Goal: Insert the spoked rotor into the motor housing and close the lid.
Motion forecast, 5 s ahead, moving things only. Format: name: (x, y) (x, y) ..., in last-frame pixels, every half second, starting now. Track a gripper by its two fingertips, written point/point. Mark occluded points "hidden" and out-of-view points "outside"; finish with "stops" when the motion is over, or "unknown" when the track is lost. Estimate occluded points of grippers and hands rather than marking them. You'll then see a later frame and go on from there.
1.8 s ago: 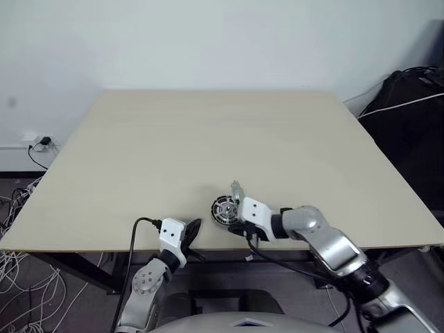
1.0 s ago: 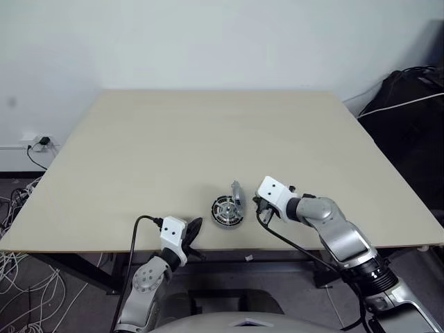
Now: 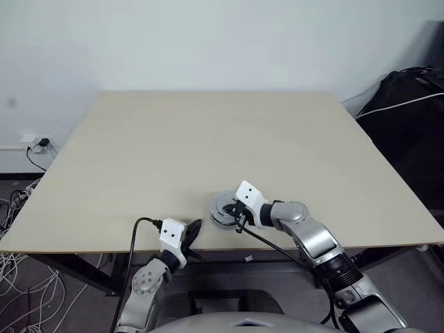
right gripper: (222, 208)/(223, 206) (217, 207)/(227, 197) (212, 207)/(230, 187) (214, 210)/(230, 193) (215, 209)/(230, 193) (219, 213)/(232, 196) (218, 212)/(231, 196) (215, 212)/(229, 196) stops

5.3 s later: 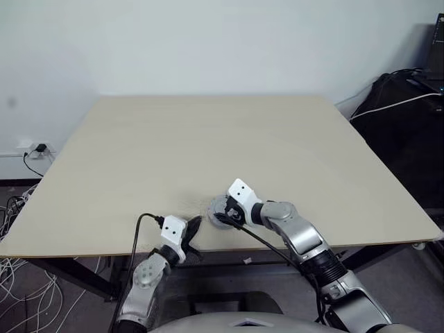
left gripper: (200, 216)/(202, 217) (204, 204)/(206, 206) (213, 199)/(214, 201) (218, 198)/(219, 200) stops
right gripper: (214, 214)/(225, 198) (212, 214)/(225, 199) (213, 214)/(225, 200) (212, 214)/(225, 200) (212, 214)/(225, 200) (211, 216)/(224, 201) (211, 216)/(226, 201) (215, 216)/(231, 201) (227, 217)/(244, 201) (236, 209)/(251, 203) (234, 206)/(243, 213)

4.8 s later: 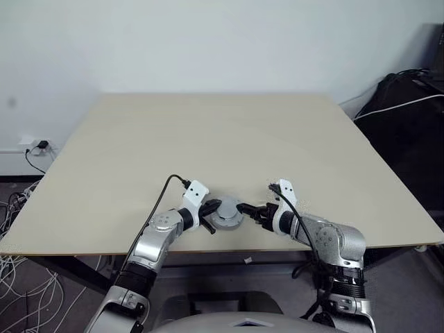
gray motor housing with hinged lid: (227, 213) (226, 213) (225, 213) (225, 214) (221, 214) (220, 214) (220, 214) (218, 213) stops
left gripper: (221, 200)/(222, 202) (220, 200)/(222, 202) (220, 200)/(221, 202) (219, 200)/(221, 202) (217, 199)/(219, 201) (216, 198)/(218, 200) (216, 198)/(218, 200) (216, 198)/(217, 200) (215, 197)/(217, 199) (215, 196)/(216, 198) (211, 193)/(213, 196)
right gripper: (236, 206)/(245, 212) (232, 206)/(240, 214) (228, 207)/(235, 216) (225, 206)/(232, 216) (222, 208)/(228, 219) (218, 208)/(225, 219) (214, 209)/(222, 220) (217, 210)/(221, 218) stops

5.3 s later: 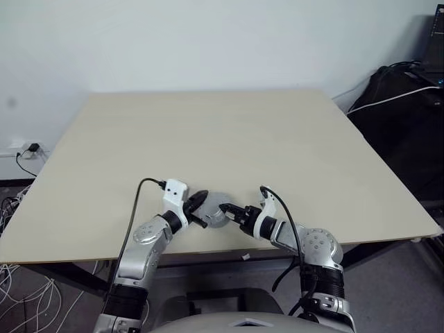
gray motor housing with hinged lid: (216, 210) (215, 209) (210, 196) (199, 182) (192, 186) (187, 193) (182, 200) (177, 206) (175, 206) (174, 208) (163, 210)
left gripper: (207, 190)/(208, 192) (184, 203)/(184, 206) (177, 214)/(175, 220) (175, 211)/(173, 220) (173, 208)/(174, 219) (171, 206)/(176, 219) (171, 203)/(178, 217) (172, 199)/(176, 214) (172, 200)/(175, 213) (171, 202)/(174, 215) (161, 203)/(164, 216)
right gripper: (219, 206)/(221, 214) (218, 204)/(221, 213) (213, 191)/(216, 200) (203, 178)/(207, 188) (197, 181)/(201, 191) (193, 188)/(196, 198) (187, 194)/(191, 205) (182, 200)/(187, 210) (181, 200)/(186, 210) (182, 196)/(190, 209) (192, 187)/(201, 199)

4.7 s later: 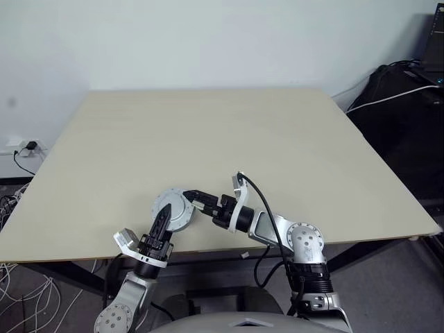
gray motor housing with hinged lid: (173, 210) (157, 210) (136, 193) (123, 189) (126, 187) (128, 195) (124, 198) (126, 198) stops
left gripper: (170, 203)/(173, 216) (155, 203)/(157, 216) (134, 186)/(137, 200) (120, 181)/(124, 195) (123, 178)/(127, 192) (125, 185)/(128, 198) (117, 184)/(124, 203) (126, 208)/(136, 213) (145, 219)/(166, 210) (147, 204)/(176, 204) (150, 198)/(182, 200)
right gripper: (182, 193)/(193, 208) (199, 184)/(207, 194) (202, 193)/(221, 189) (203, 199)/(224, 185) (203, 206)/(223, 189) (203, 207)/(223, 191) (203, 210)/(223, 194) (203, 211)/(223, 195) (208, 211)/(228, 195) (219, 208)/(241, 193) (232, 207)/(255, 194)

